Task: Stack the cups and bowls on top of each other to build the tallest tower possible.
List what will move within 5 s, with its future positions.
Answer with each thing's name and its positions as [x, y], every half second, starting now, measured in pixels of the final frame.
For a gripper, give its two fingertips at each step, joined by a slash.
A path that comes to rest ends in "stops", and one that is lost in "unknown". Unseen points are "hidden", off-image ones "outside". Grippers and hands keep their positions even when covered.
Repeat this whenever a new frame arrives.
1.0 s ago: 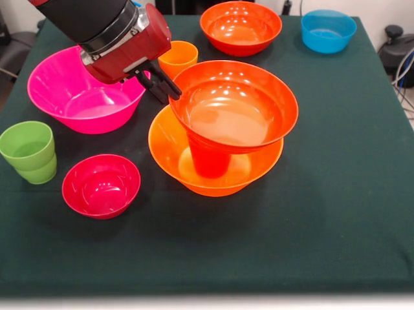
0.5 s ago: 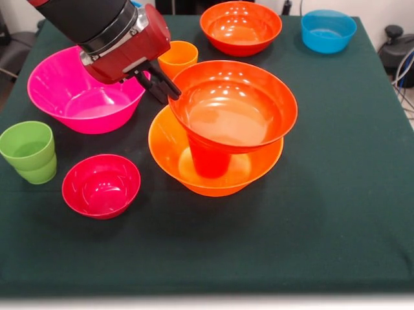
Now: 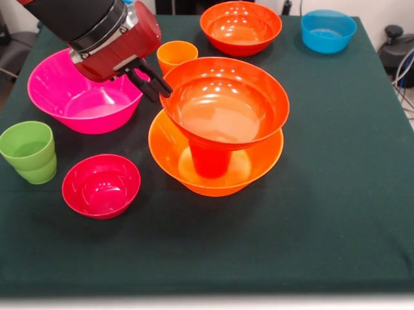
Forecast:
red-orange bowl: [224, 103] [215, 103] [210, 102] [209, 102] [209, 102] [210, 102] [211, 103] [213, 107] [216, 113] [217, 114] [209, 124]
robot gripper: [156, 100]/[169, 94] [145, 100]/[160, 94] [141, 101]/[155, 94] [140, 101]/[154, 94] [140, 101]/[154, 94] [141, 100]/[155, 94] [143, 101]/[157, 95] [144, 105]/[158, 99] [148, 111]/[162, 105] [150, 112]/[164, 106] [146, 115]/[169, 102]

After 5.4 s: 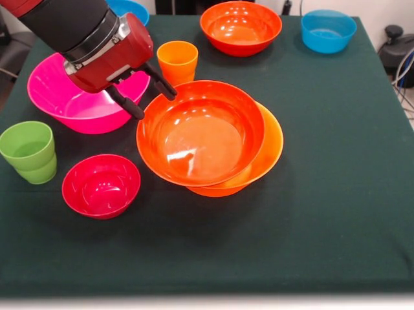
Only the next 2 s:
robot gripper: [142, 118]/[174, 98] [145, 112]/[177, 92] [141, 88]/[177, 67] [171, 74]/[212, 53] [257, 76]/[298, 57]

